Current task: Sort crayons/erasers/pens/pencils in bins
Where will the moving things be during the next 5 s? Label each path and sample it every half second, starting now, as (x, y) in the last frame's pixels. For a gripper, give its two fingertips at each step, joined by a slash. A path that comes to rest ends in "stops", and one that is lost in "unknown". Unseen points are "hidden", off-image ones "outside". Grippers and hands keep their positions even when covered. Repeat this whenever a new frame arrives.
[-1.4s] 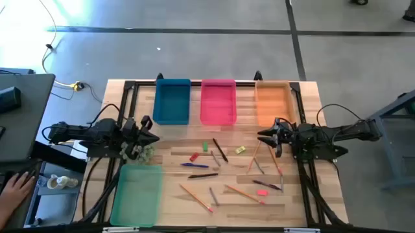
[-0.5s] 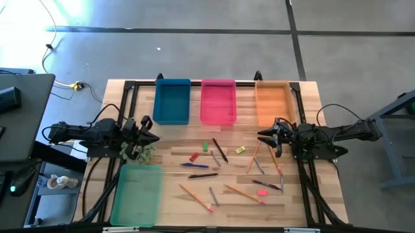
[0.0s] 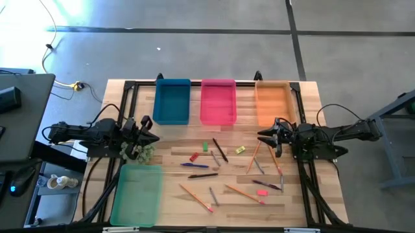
robot's left gripper: (159, 140)/(159, 140) (159, 140)/(159, 140) (159, 140)/(159, 140) (159, 139)/(159, 140) (159, 126)/(159, 126) (152, 120)/(152, 121) (149, 111)/(148, 115) (167, 114)/(168, 118) (181, 131)/(183, 136) (185, 139)/(190, 143) (193, 149)/(198, 153)

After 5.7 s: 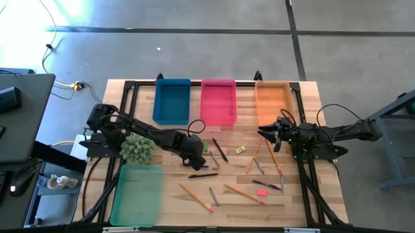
red eraser: hidden hidden hidden hidden hidden hidden (200, 128) hidden hidden hidden (172, 109)
robot's left gripper: (193, 156)/(197, 159) (193, 154)/(196, 158) (192, 155)/(195, 159) (189, 153)/(191, 155) (190, 156)/(192, 158) (199, 151)/(201, 153) (194, 121)/(196, 123) (174, 107)/(176, 108) (169, 106)/(172, 107) (173, 107)/(175, 108) (169, 104)/(173, 106)
robot's right gripper: (257, 131)/(258, 128) (257, 131)/(258, 128) (257, 131)/(258, 128) (258, 131)/(258, 128) (259, 129)/(259, 126) (259, 128)/(260, 125) (260, 128)/(260, 124) (260, 124)/(261, 121) (264, 115)/(265, 112) (267, 111)/(268, 108) (260, 116)/(262, 113)

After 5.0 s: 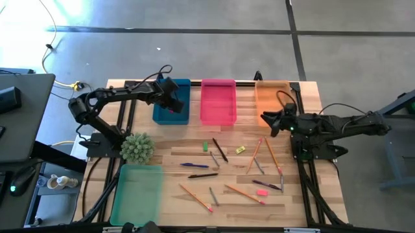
orange pencil: (274, 156) (274, 156) (274, 156) (274, 156) (274, 156) (274, 156) (274, 155) (274, 155) (272, 155) (266, 153) (266, 134)
robot's left gripper: (169, 104)/(173, 106) (171, 106)/(177, 108) (172, 105)/(177, 108) (174, 109)/(178, 112) stops
robot's right gripper: (260, 116)/(262, 113) (257, 122)/(260, 120) (262, 142)/(266, 141) (270, 158)/(274, 157) (277, 170)/(282, 167) (278, 171)/(284, 167) (280, 169)/(284, 168) (282, 168)/(283, 168) (281, 169)/(281, 169) (269, 165)/(269, 165) (263, 146)/(263, 146)

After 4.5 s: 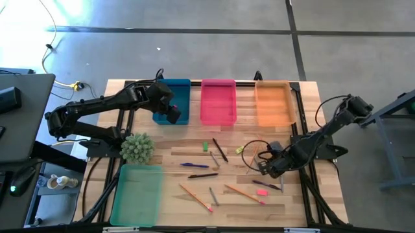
orange pencil: (266, 153) (266, 134) (266, 115) (268, 100) (271, 99) (271, 104) (270, 108) stops
robot's left gripper: (175, 110)/(179, 114) (175, 110)/(179, 114) (175, 110)/(179, 114) (175, 109)/(180, 113) (176, 109)/(180, 113) (176, 109)/(180, 113) (175, 109)/(180, 113) (175, 109)/(180, 113) (177, 112)/(181, 118) (184, 125)/(185, 133) (181, 138)/(182, 146)
robot's right gripper: (269, 165)/(269, 165) (263, 146)/(263, 146) (265, 124)/(265, 124) (273, 108)/(274, 108) (280, 110)/(281, 110) (281, 116)/(281, 115) (281, 119)/(282, 119) (280, 119)/(283, 117) (274, 116)/(278, 114) (269, 120)/(273, 119) (257, 126)/(261, 125)

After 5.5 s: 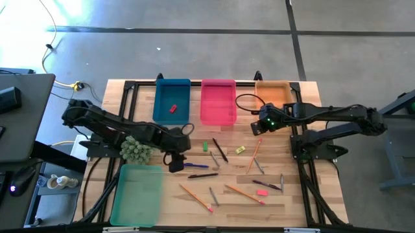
blue pen: (195, 165) (195, 165) (195, 165) (194, 165) (193, 165) (191, 164) (180, 163) (159, 168) (147, 179) (143, 187) (144, 192)
robot's left gripper: (186, 151)/(186, 159) (191, 158)/(191, 165) (189, 159)/(189, 166) (188, 160)/(188, 167) (188, 163)/(188, 165) (186, 166)/(186, 167) (176, 166)/(176, 167) (152, 172)/(153, 173) (135, 186)/(135, 187) (137, 193)/(137, 193) (136, 195)/(139, 197)

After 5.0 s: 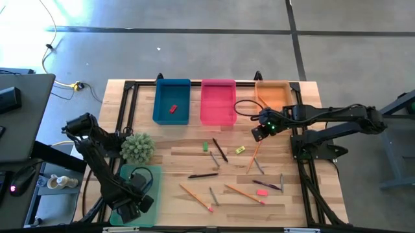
orange pencil: (254, 157) (254, 157) (254, 157) (254, 157) (254, 157) (254, 157) (255, 156) (257, 156) (257, 151) (258, 135) (261, 119)
gray crayon: (259, 166) (259, 166) (259, 166) (259, 166) (259, 166) (259, 166) (260, 166) (266, 166) (271, 165) (275, 164) (276, 164)
robot's left gripper: (136, 195)/(139, 197) (138, 190)/(145, 195) (156, 166)/(161, 171) (165, 138)/(170, 144) (162, 127)/(166, 133) (161, 125)/(165, 132) (161, 126)/(164, 133) (161, 126)/(164, 133) (161, 126)/(164, 133) (161, 121)/(165, 127) (160, 109)/(166, 115)
robot's right gripper: (257, 134)/(260, 132) (259, 137)/(263, 135) (262, 136)/(267, 135) (261, 137)/(266, 136) (258, 141)/(263, 141) (258, 142)/(263, 143) (258, 142)/(262, 142) (259, 141)/(260, 141) (257, 135)/(258, 135) (257, 119)/(257, 119) (263, 93)/(263, 92)

